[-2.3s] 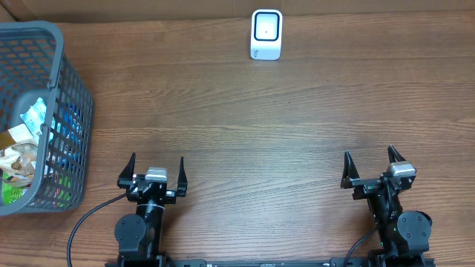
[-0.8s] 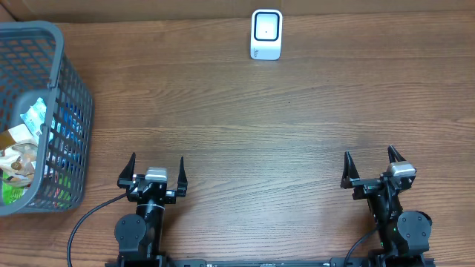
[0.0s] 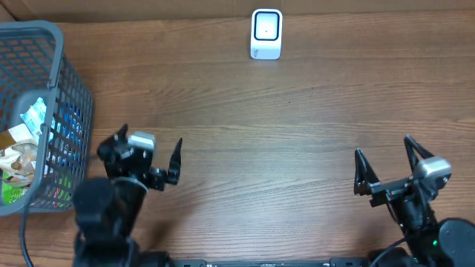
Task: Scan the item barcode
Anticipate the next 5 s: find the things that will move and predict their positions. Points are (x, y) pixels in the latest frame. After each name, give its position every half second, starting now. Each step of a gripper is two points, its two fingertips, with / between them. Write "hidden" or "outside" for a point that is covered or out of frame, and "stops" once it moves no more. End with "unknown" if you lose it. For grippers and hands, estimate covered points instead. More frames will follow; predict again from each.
beige and brown snack pouch: (21, 154) hidden (21, 154) (21, 154) (21, 154) (21, 154) (22, 158) (23, 162) (24, 163) (25, 161) (27, 127)
left gripper: (125, 125)/(181, 138) (142, 87)/(177, 93) (45, 90)/(65, 103) (4, 105)/(13, 112) (1, 126)/(16, 132) (15, 147)/(33, 151) outside outside (15, 129)/(33, 138) (17, 140)/(34, 148) (20, 119)/(35, 128)
right gripper: (357, 148)/(407, 136) (346, 113)/(374, 116) (335, 108)/(358, 113) (329, 117)/(351, 119) (327, 119)/(350, 120) (322, 118)/(344, 114) stops

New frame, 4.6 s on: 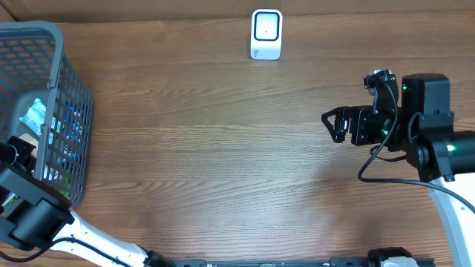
beige and brown snack pouch: (25, 160) (27, 119) (143, 101) (209, 126) (215, 131) stops
green snack bag: (33, 186) (33, 185) (33, 184) (33, 184) (33, 184) (33, 184) (33, 184) (32, 183) (22, 169) (6, 121) (125, 80)
left gripper: (18, 143)/(35, 151) (21, 112)/(35, 122) (139, 87)/(148, 106) (191, 115)/(212, 119) (105, 48)/(122, 65) outside (13, 145)/(33, 148) (18, 164)/(33, 168) (12, 158)/(24, 163) (0, 109)/(5, 115) (122, 83)/(127, 93)

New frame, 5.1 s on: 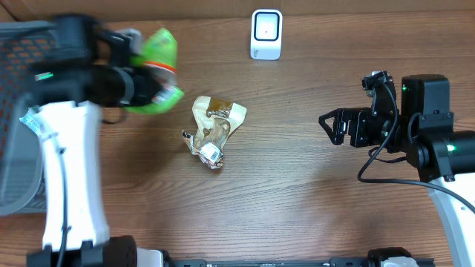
green snack bag: (154, 73) (189, 124) (180, 122) (177, 122) stops
light teal packet: (40, 122) (40, 122) (40, 122) (40, 119) (41, 116) (41, 112) (42, 104) (40, 112) (41, 113) (45, 112) (52, 126)
left gripper: (152, 80)/(158, 90) (194, 116)/(200, 132) (37, 69)/(51, 84) (14, 73)/(28, 85) (23, 90)/(36, 98) (32, 103)/(43, 108) (33, 98)/(43, 104) (32, 91)/(42, 101) (32, 97)/(42, 106) (33, 95)/(43, 106) (14, 59)/(29, 77)

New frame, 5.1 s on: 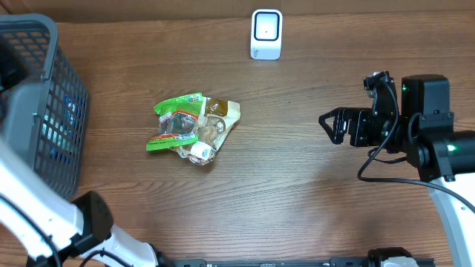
light teal packet: (53, 129) (53, 129) (53, 128) (58, 107) (63, 86) (84, 75) (197, 128) (191, 132) stops
left gripper: (11, 53)/(27, 73) outside (26, 98)/(43, 111) (41, 83)/(54, 98) (56, 67)/(66, 85) (86, 63)/(94, 80) (193, 115)/(207, 117) (172, 61)/(188, 72) (70, 72)/(88, 86) (29, 84)/(46, 99) (35, 86)/(49, 102)

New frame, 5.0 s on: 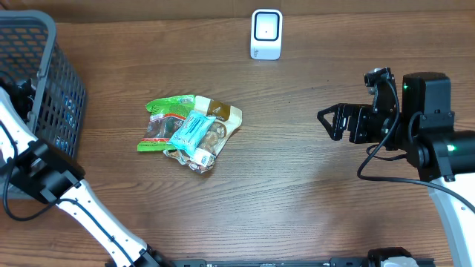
blue Oreo pack: (65, 122) (67, 120) (68, 119) (68, 119) (68, 119) (68, 119) (67, 119) (65, 119) (90, 87) (142, 87) (234, 135)
left gripper: (36, 86)/(49, 102) (31, 85)/(44, 99) (0, 67)/(13, 88) (57, 114)/(81, 153) (27, 76)/(52, 110) (7, 89)/(20, 101) (32, 97)/(49, 111) (49, 108)/(59, 116) (78, 86)/(86, 98) (132, 86)/(142, 99) (225, 121)/(243, 128)

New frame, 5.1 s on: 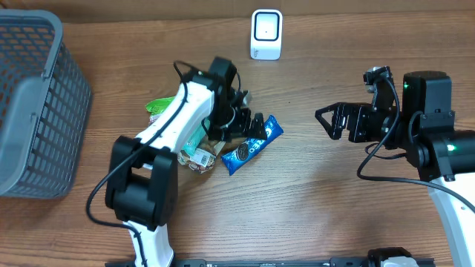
blue Oreo pack: (252, 145) (252, 145) (252, 145) (270, 154) (268, 148) (268, 125) (271, 76) (273, 28) (261, 16) (269, 16) (265, 15)
left gripper: (243, 128)/(263, 133) (175, 46)/(200, 43) (174, 55)/(192, 53) stops
right gripper: (315, 113)/(338, 109) (275, 120)/(292, 128) (240, 145)/(254, 154) (269, 150)/(278, 156) (270, 148)/(275, 154) (271, 128)/(273, 134) (271, 81)/(274, 86) (272, 33)/(275, 37) (257, 16)/(263, 16) (263, 15)/(271, 15) (260, 13)/(269, 13)

